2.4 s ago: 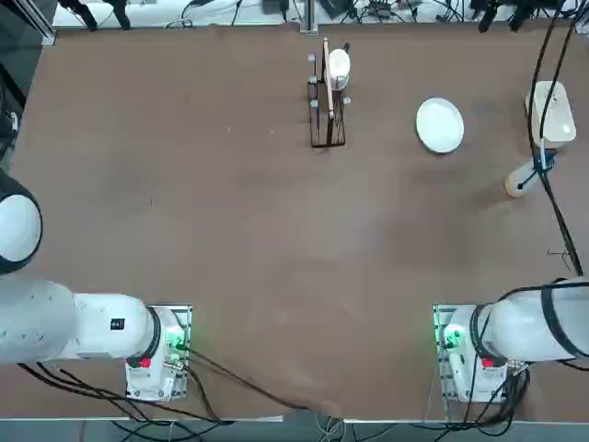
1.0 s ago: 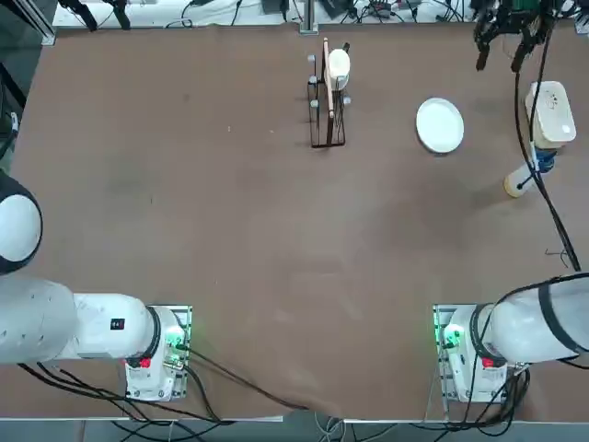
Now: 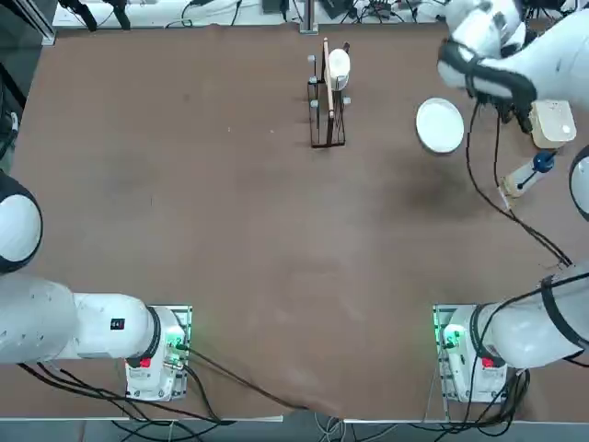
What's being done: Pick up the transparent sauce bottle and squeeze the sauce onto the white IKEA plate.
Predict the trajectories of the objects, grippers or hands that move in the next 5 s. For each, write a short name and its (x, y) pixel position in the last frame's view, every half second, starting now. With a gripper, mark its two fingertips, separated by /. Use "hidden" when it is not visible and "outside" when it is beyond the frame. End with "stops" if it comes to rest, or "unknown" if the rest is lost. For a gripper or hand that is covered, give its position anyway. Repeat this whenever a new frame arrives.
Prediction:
transparent sauce bottle with blue cap: (528, 175) (528, 175) (528, 175) (530, 175) (531, 176) (533, 177) (534, 180) (535, 180) (531, 156) (507, 127) (477, 99)
right gripper: (514, 116)/(527, 132) (520, 126)/(527, 145) (526, 136)/(526, 159) (531, 147)/(529, 170) (536, 153)/(533, 176) (538, 161)/(536, 183) (541, 169)/(539, 190) (541, 170)/(542, 191) (536, 146)/(537, 166) (512, 118)/(513, 138) (482, 90)/(484, 110)

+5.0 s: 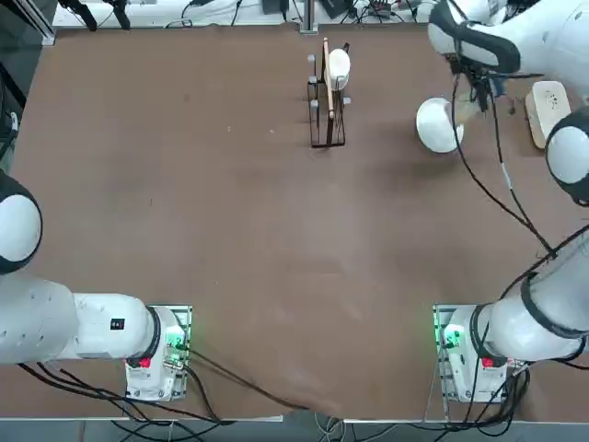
transparent sauce bottle with blue cap: (477, 99) (434, 99) (427, 88) (414, 83) (420, 80) (425, 79) (422, 87) (422, 97) (429, 104) (444, 108) (450, 101)
right gripper: (482, 90)/(484, 110) (441, 86)/(446, 106) (430, 79)/(435, 99) (418, 75)/(421, 99) (424, 73)/(426, 97) (429, 73)/(429, 98) (427, 79)/(426, 104) (426, 89)/(425, 114) (434, 95)/(433, 122) (448, 98)/(448, 126) (454, 91)/(453, 119)

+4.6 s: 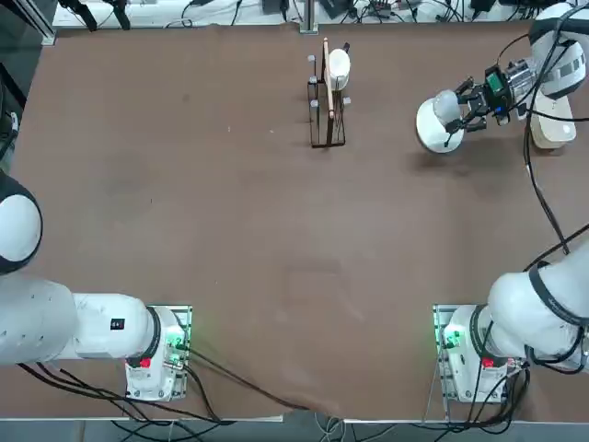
transparent sauce bottle with blue cap: (448, 110) (451, 99) (433, 94) (421, 90) (425, 87) (445, 83) (457, 92) (480, 103) (508, 106) (525, 121) (537, 140)
right gripper: (452, 99)/(452, 127) (455, 88)/(454, 116) (438, 84)/(437, 109) (426, 82)/(424, 106) (431, 79)/(428, 105) (450, 74)/(448, 102) (462, 81)/(465, 108) (486, 92)/(490, 116) (515, 95)/(518, 117) (534, 111)/(537, 132) (549, 132)/(552, 152)

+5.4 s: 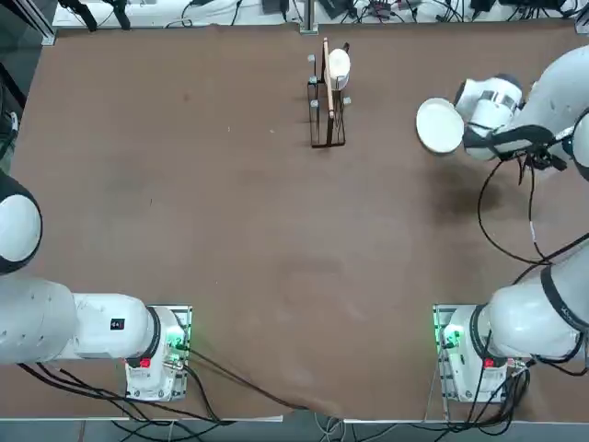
transparent sauce bottle with blue cap: (547, 155) (549, 171) (552, 188) (549, 194) (549, 197) (548, 199) stops
right gripper: (560, 147)/(563, 168) (559, 162)/(564, 182) (559, 176)/(564, 196) (556, 181)/(562, 202) (555, 183)/(561, 204) (555, 184)/(561, 206) (555, 185)/(559, 210) (557, 185)/(557, 213) (556, 185)/(556, 214) (552, 187)/(550, 215) (545, 184)/(542, 211)

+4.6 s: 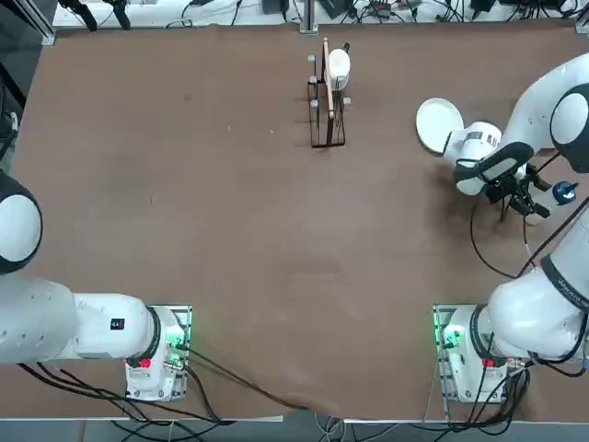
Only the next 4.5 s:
right gripper: (550, 188)/(549, 215) (543, 182)/(540, 209) (520, 154)/(516, 179) (497, 131)/(494, 154) (478, 122)/(483, 140) (467, 108)/(481, 121) (456, 94)/(479, 102) (453, 76)/(483, 81) (474, 47)/(506, 51) (482, 39)/(515, 38)

